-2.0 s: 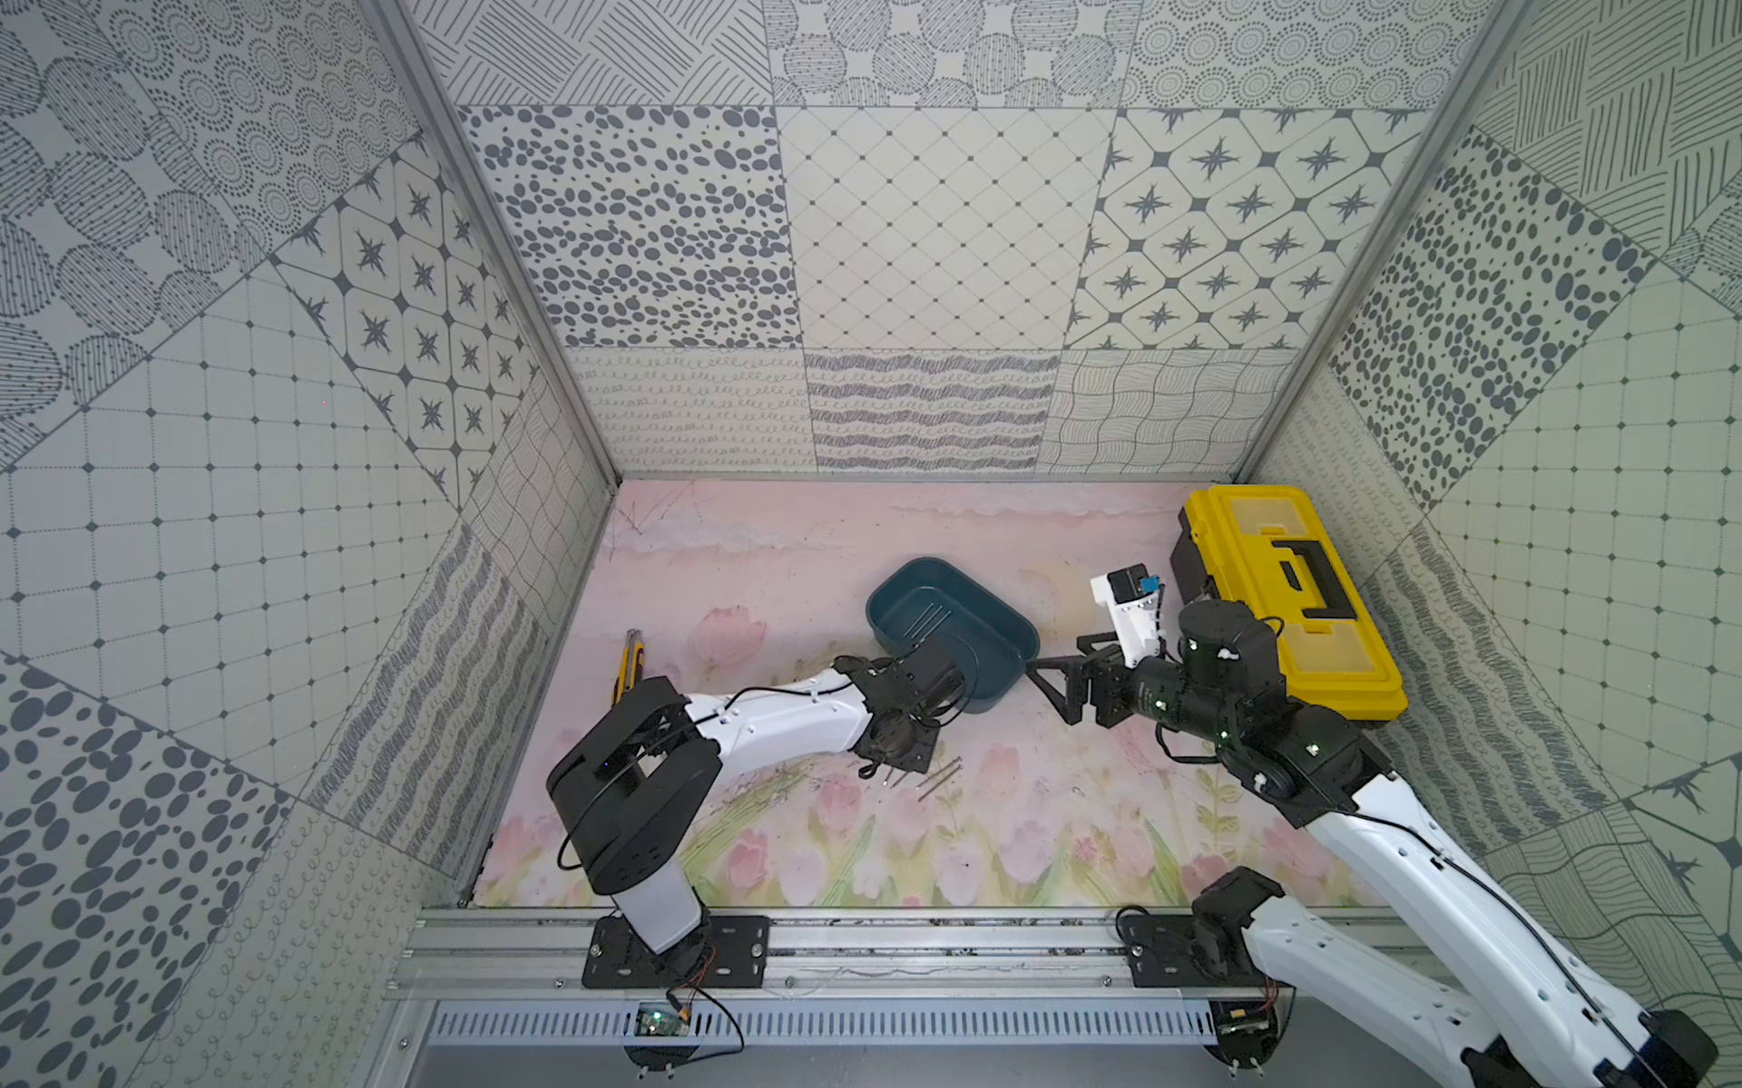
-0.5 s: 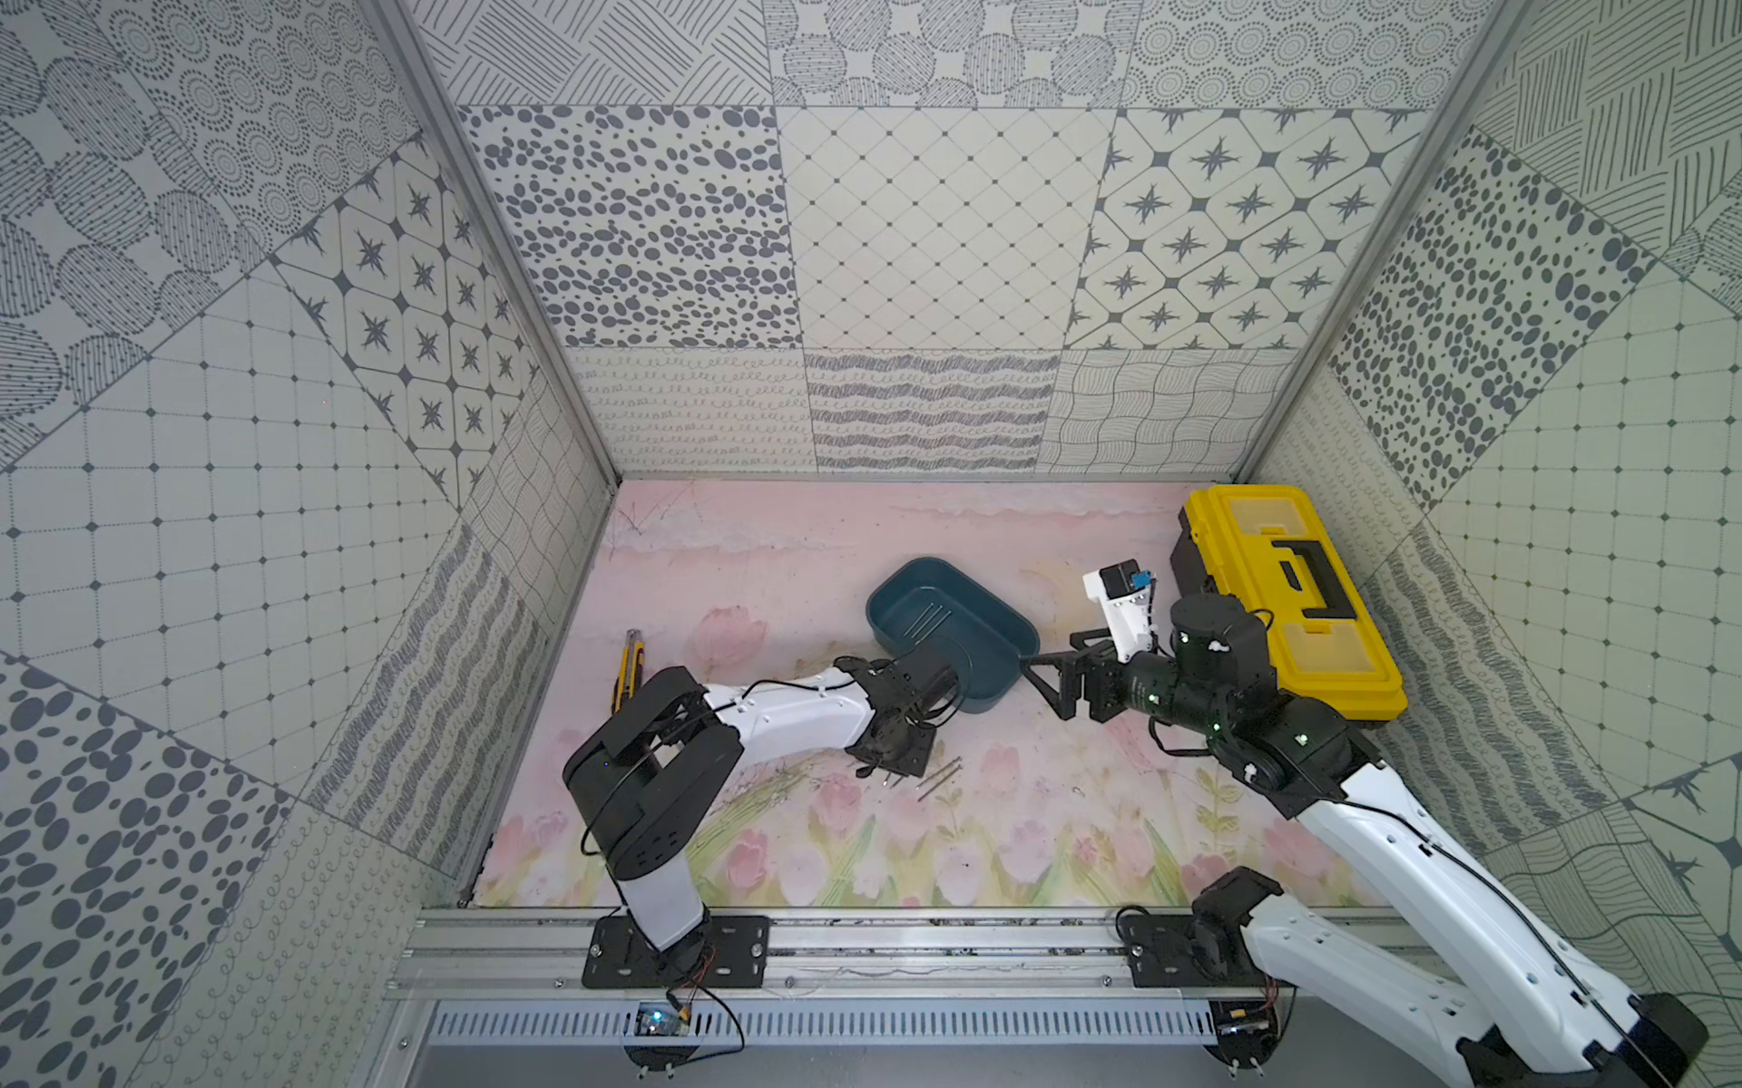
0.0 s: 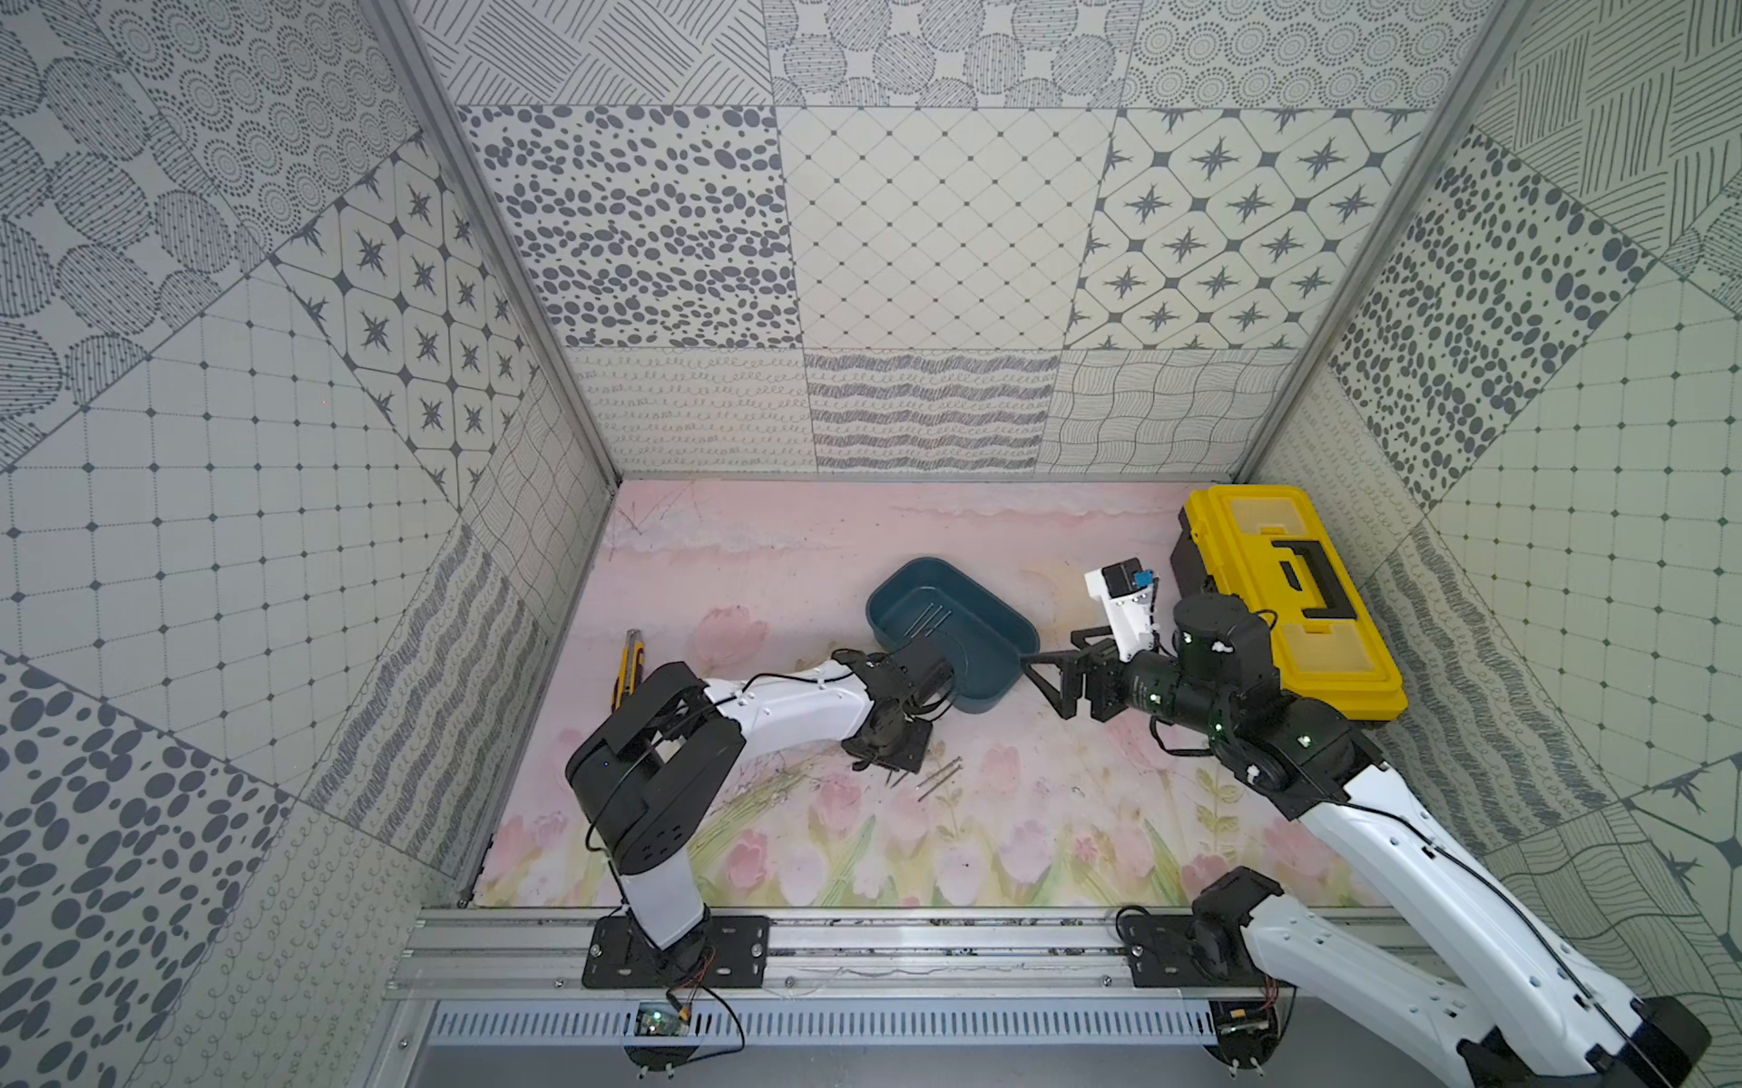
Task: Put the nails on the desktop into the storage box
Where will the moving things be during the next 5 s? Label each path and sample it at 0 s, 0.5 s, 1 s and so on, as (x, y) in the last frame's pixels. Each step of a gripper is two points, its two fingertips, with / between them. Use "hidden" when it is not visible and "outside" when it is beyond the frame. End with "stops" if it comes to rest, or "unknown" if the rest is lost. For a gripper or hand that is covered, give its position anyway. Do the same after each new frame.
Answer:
robot's left gripper: (897, 757)/(898, 757) (896, 748)/(897, 748) (896, 685)/(897, 685) (915, 616)/(917, 616) (944, 610)/(945, 611) (962, 614)/(963, 615) (961, 628)/(963, 628) (951, 631)/(952, 632) stops
robot's right gripper: (1020, 661)/(1071, 638) (1020, 661)/(1072, 638) (1021, 661)/(1073, 637) (1017, 672)/(1069, 649) (1016, 688)/(1071, 665) (1010, 702)/(1065, 680) (1002, 695)/(1057, 675) stops

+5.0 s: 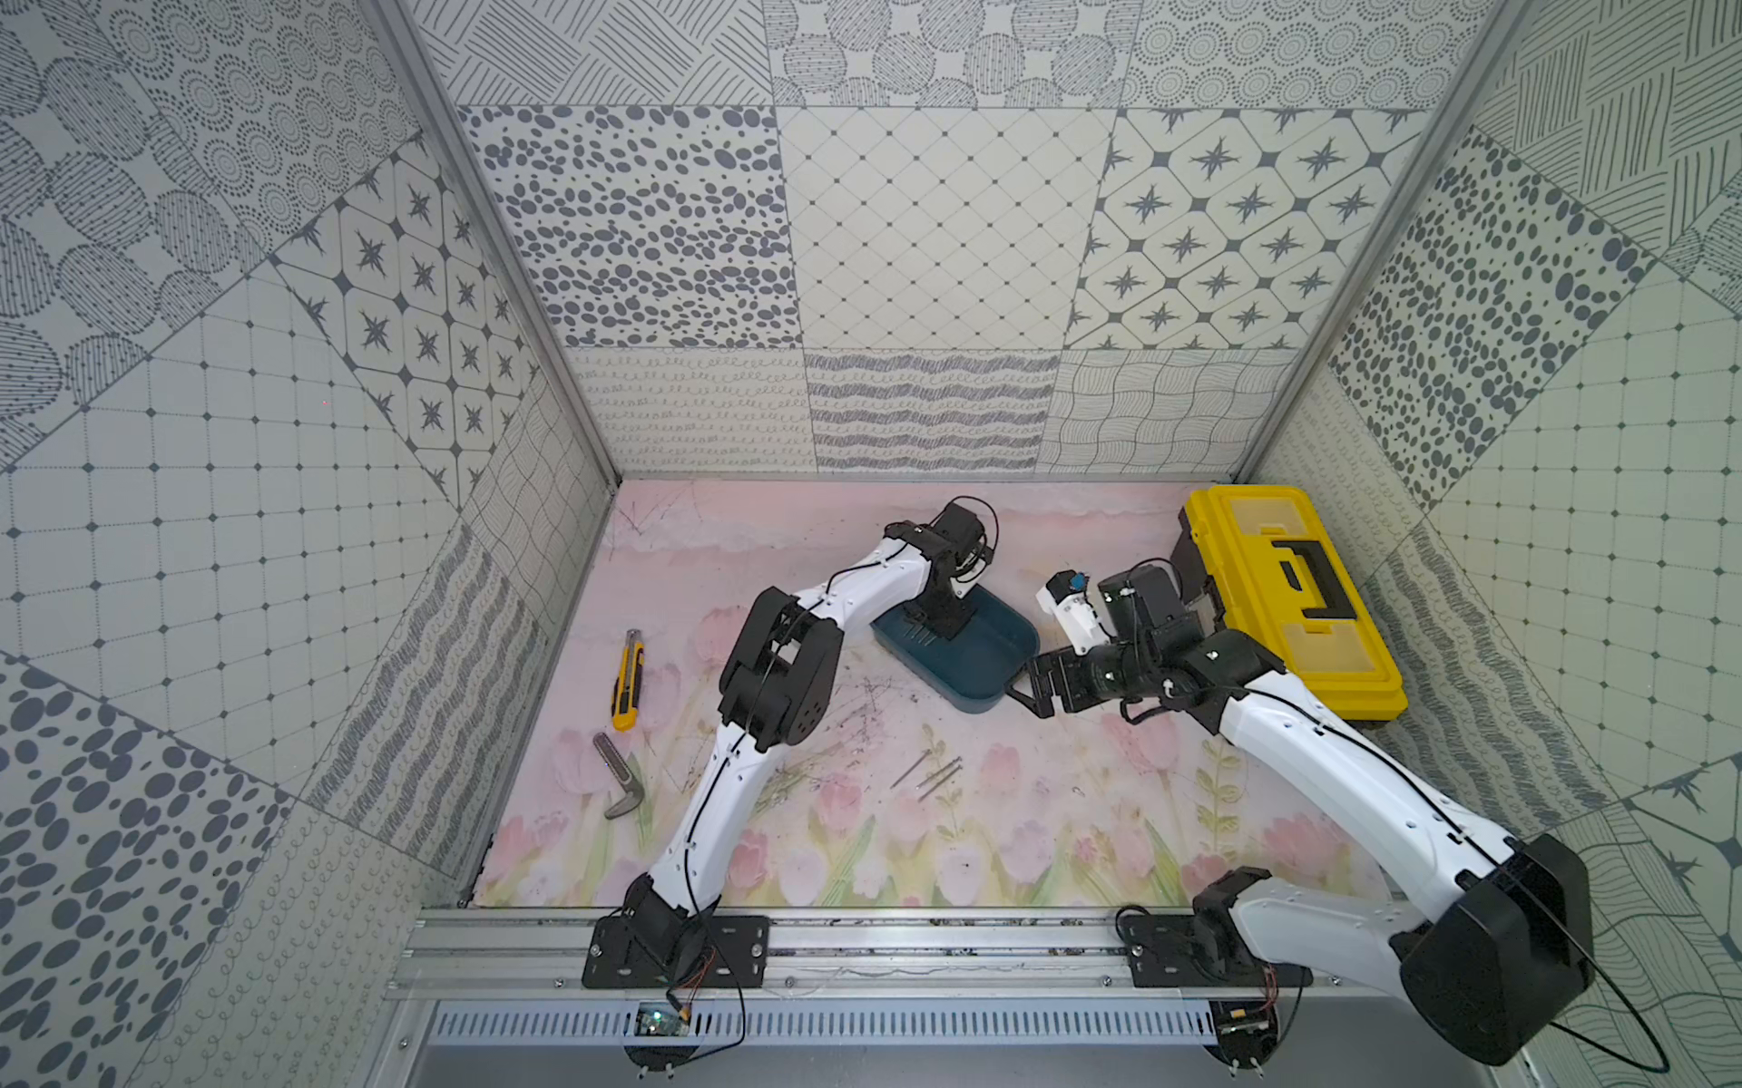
robot's left gripper: (945, 627)/(951, 631) (946, 601)/(962, 612) (926, 622)/(939, 630) (893, 729)/(904, 735) (906, 766)/(915, 770) stops

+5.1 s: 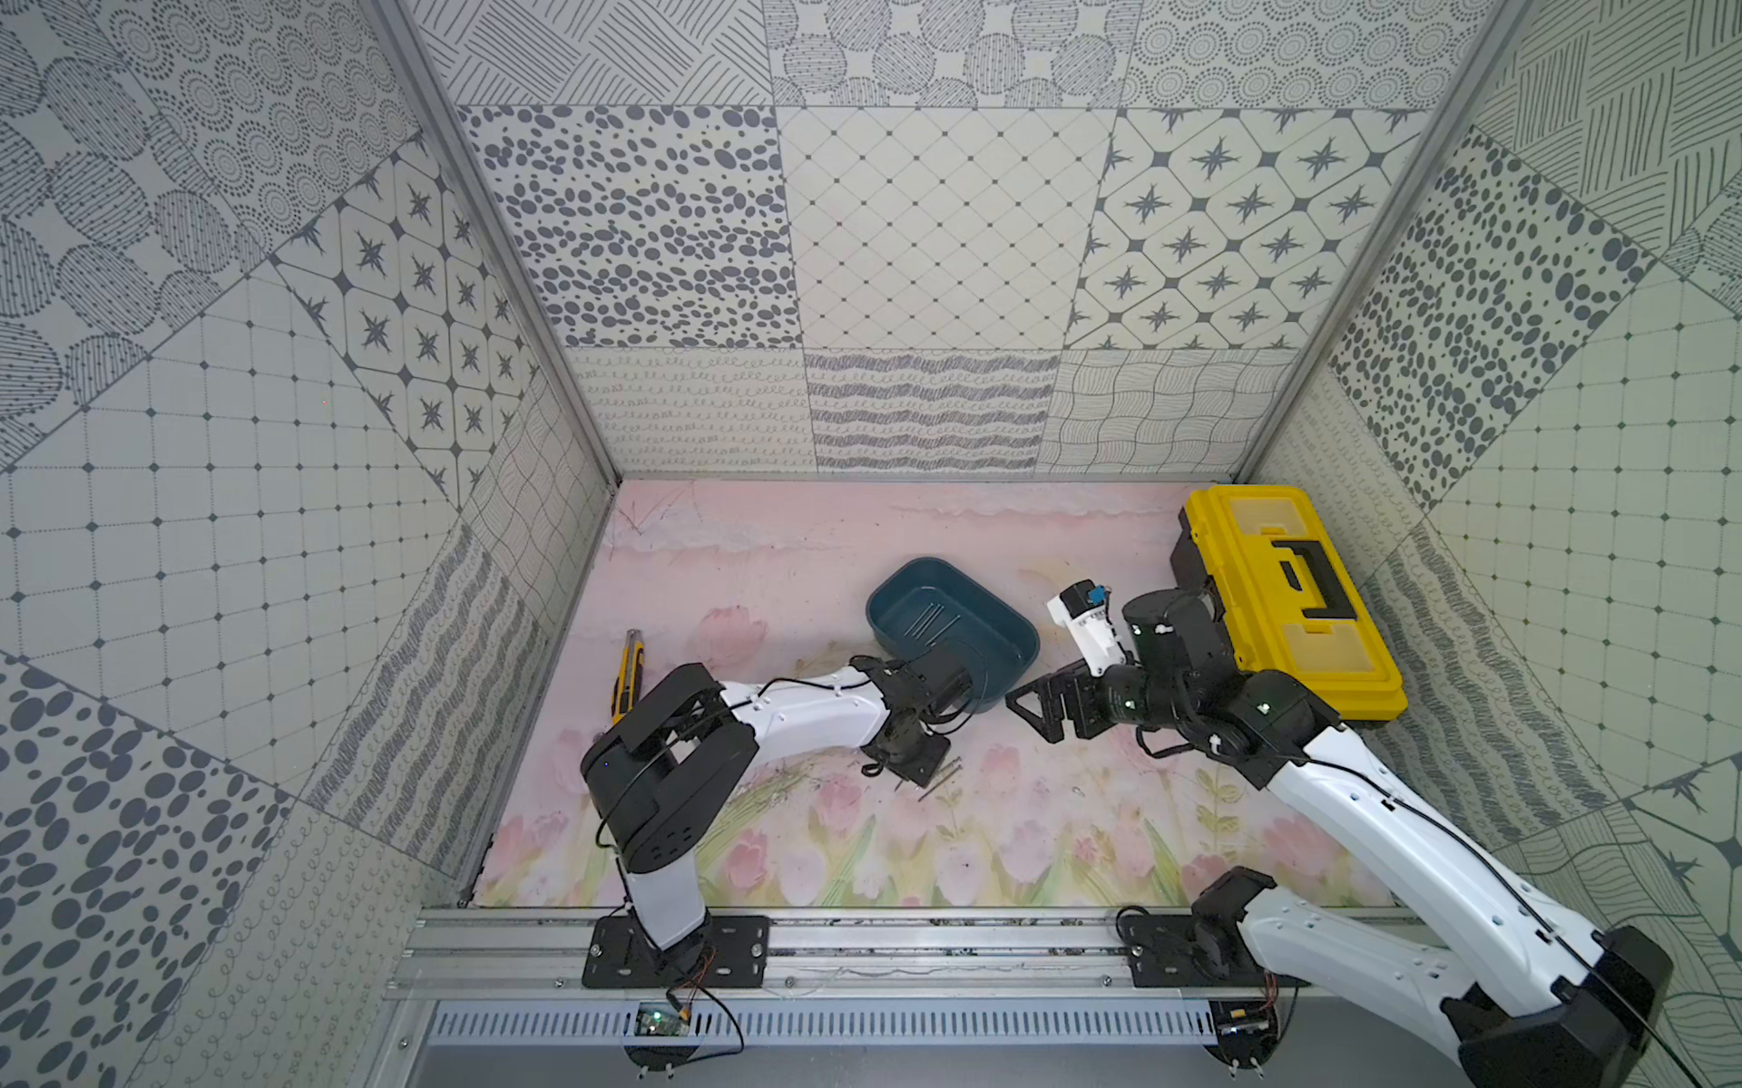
thin metal nail: (912, 767) (912, 766) (910, 761) (904, 753) hidden hidden (955, 623) stops
robot's left gripper: (915, 766)/(916, 767) (914, 765)/(915, 765) (909, 756)/(910, 757) (907, 710)/(908, 711) (932, 640)/(933, 641) (956, 618)/(957, 619) (965, 620)/(966, 620) (965, 633)/(966, 634) stops
robot's right gripper: (1008, 700)/(1059, 677) (1011, 701)/(1064, 677) (1016, 697)/(1071, 674) (1017, 696)/(1072, 673) (1025, 691)/(1080, 668) (1031, 685)/(1088, 664) stops

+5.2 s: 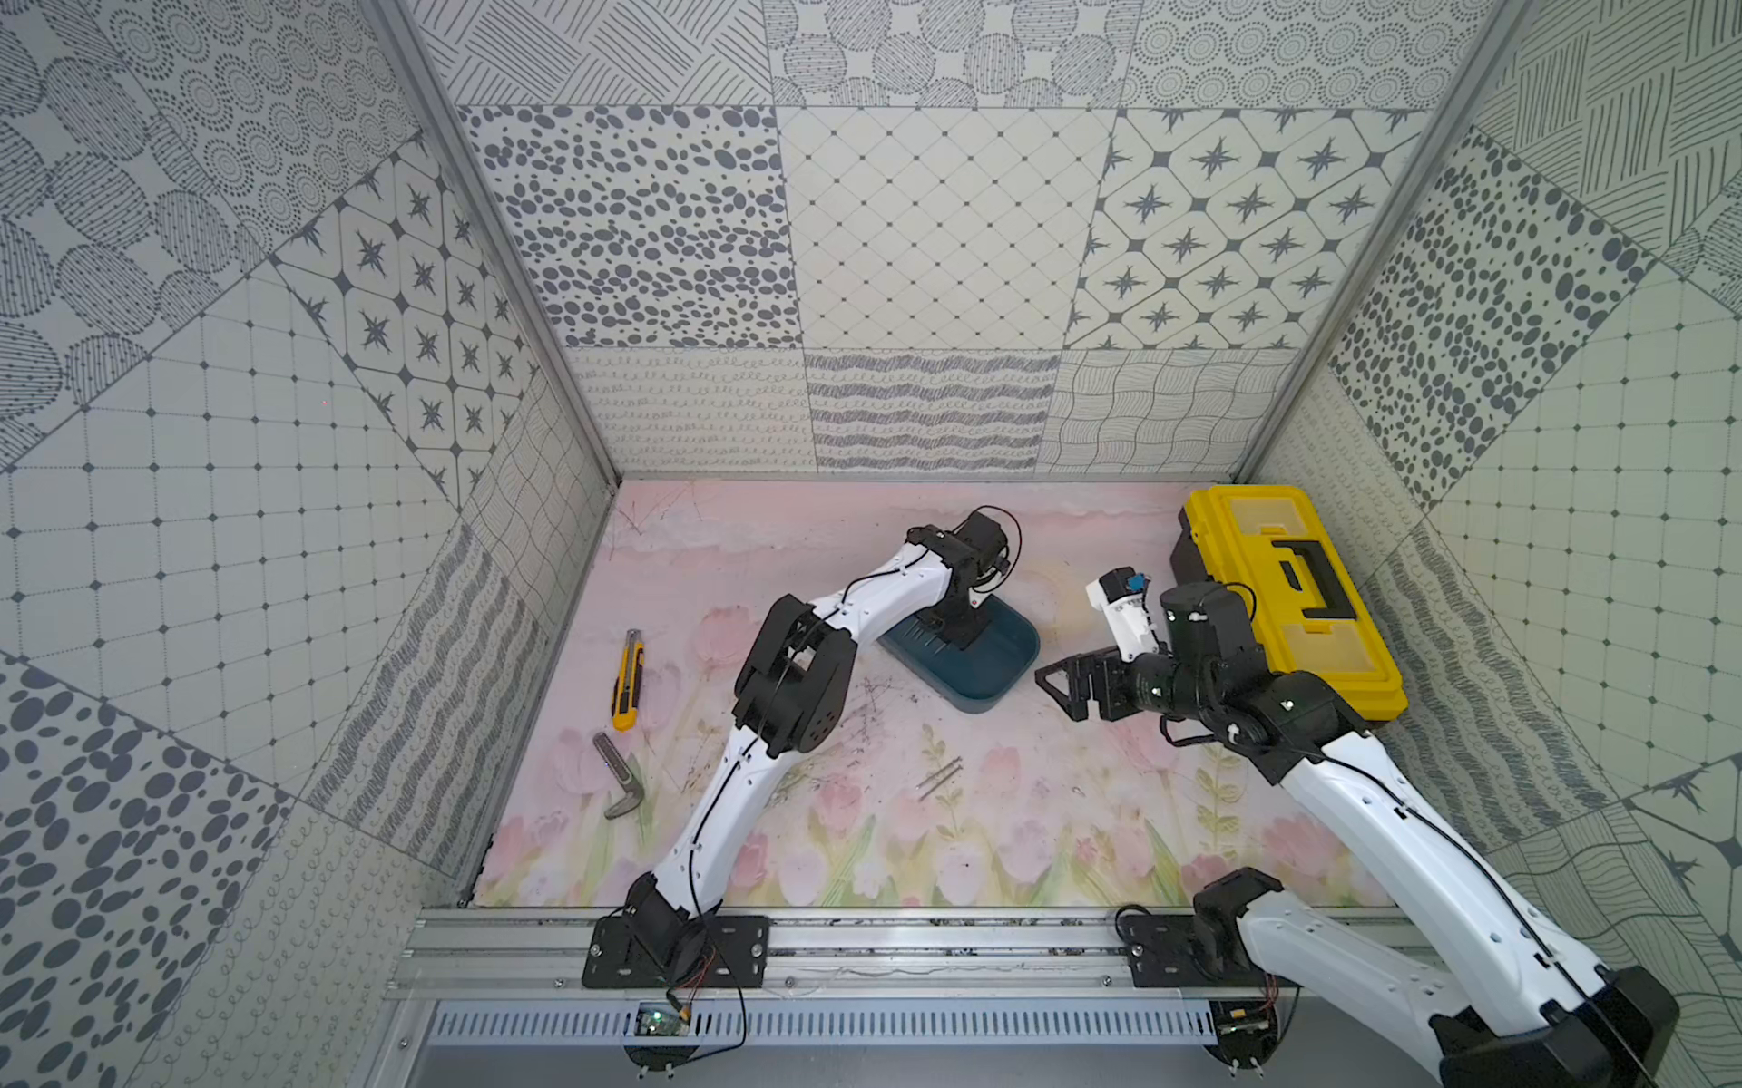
robot's left gripper: (955, 637)/(956, 637) (951, 634)/(958, 640) (954, 619)/(962, 627) (946, 613)/(957, 620) (908, 693)/(917, 701) (906, 765)/(914, 772) (932, 774)/(941, 781) stops
robot's right gripper: (1038, 676)/(1093, 661) (1038, 676)/(1092, 662) (1038, 676)/(1092, 661) (1039, 677)/(1092, 661) (1030, 687)/(1080, 667) (1023, 708)/(1072, 690) stops

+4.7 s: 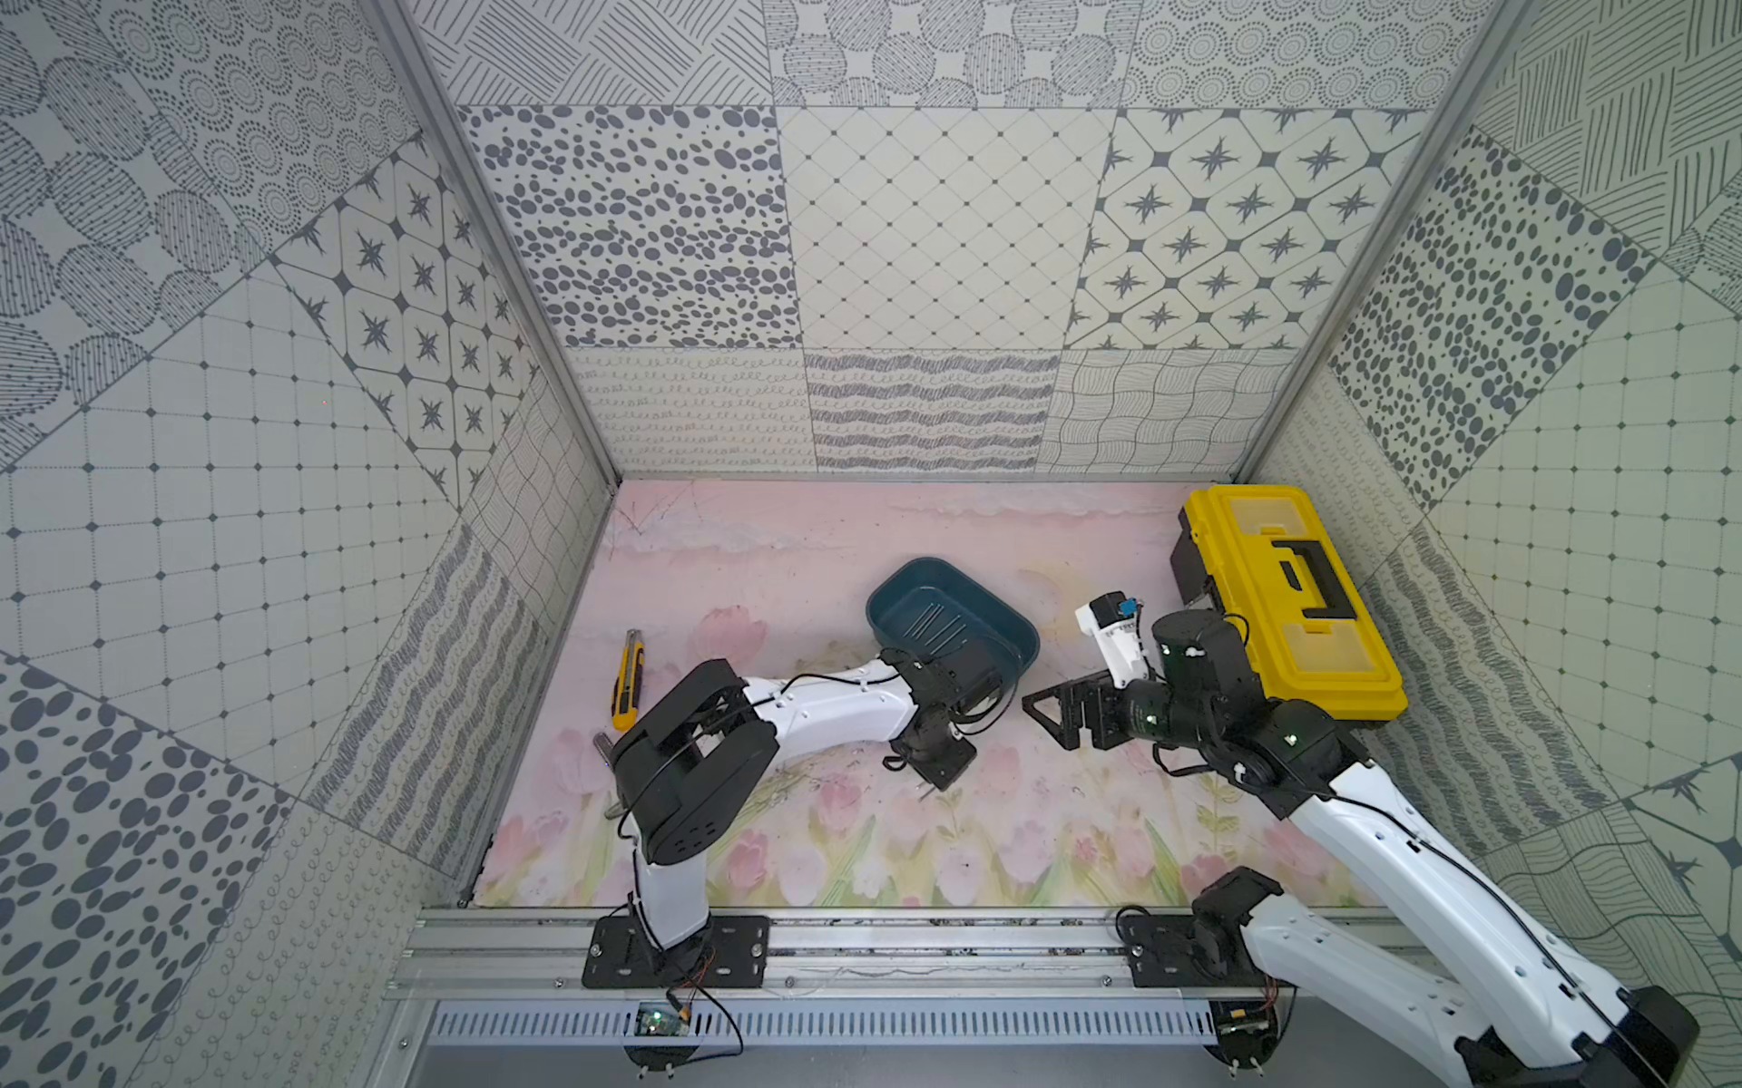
robot's left gripper: (937, 764)/(943, 770) (937, 764)/(944, 770) (937, 769)/(944, 775) (940, 769)/(945, 774) (941, 770)/(942, 771) (930, 762)/(931, 763) (920, 731)/(921, 732) (928, 662)/(929, 663) (959, 624)/(960, 625) (965, 638)/(966, 639) (967, 641)/(968, 642)

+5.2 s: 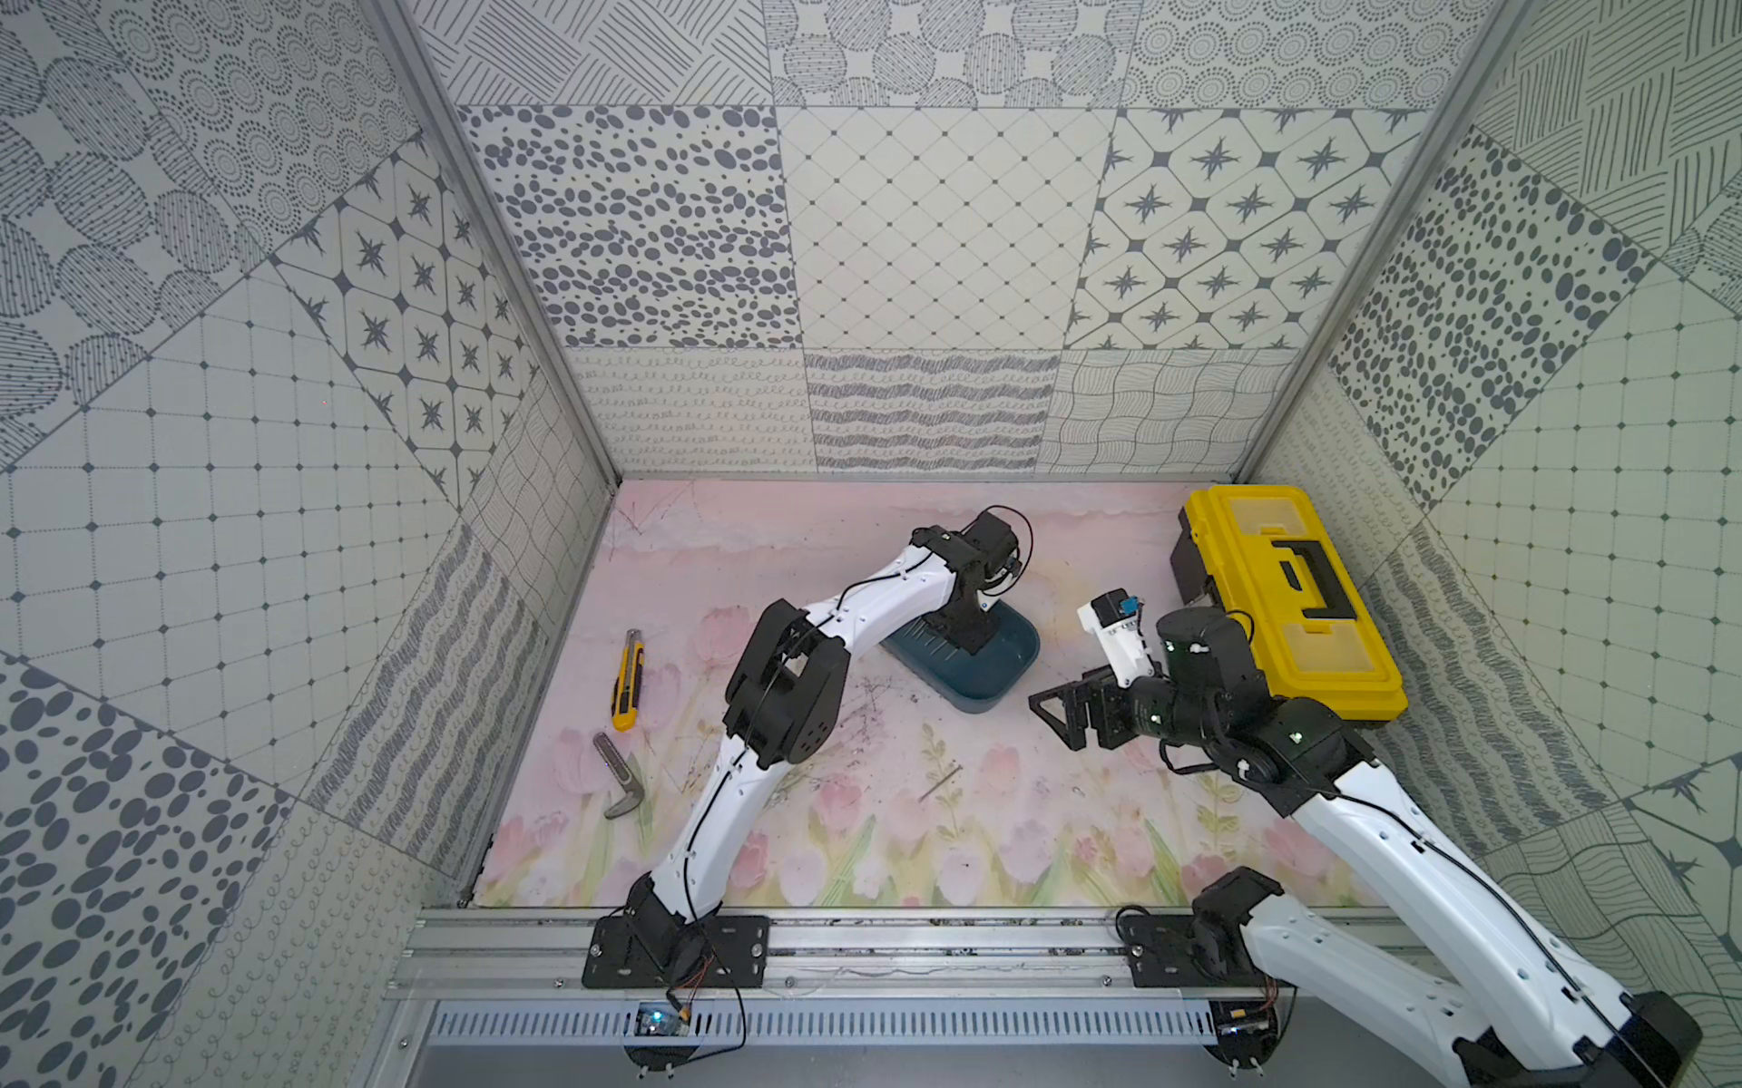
robot's left gripper: (967, 641)/(969, 642) (966, 642)/(967, 642) (961, 643)/(962, 644) (960, 641)/(961, 642) (957, 641)/(962, 645) (955, 633)/(963, 640) (953, 625)/(962, 632) (920, 717)/(931, 726) (925, 769)/(937, 777) (935, 776)/(946, 781) (941, 775)/(951, 781)

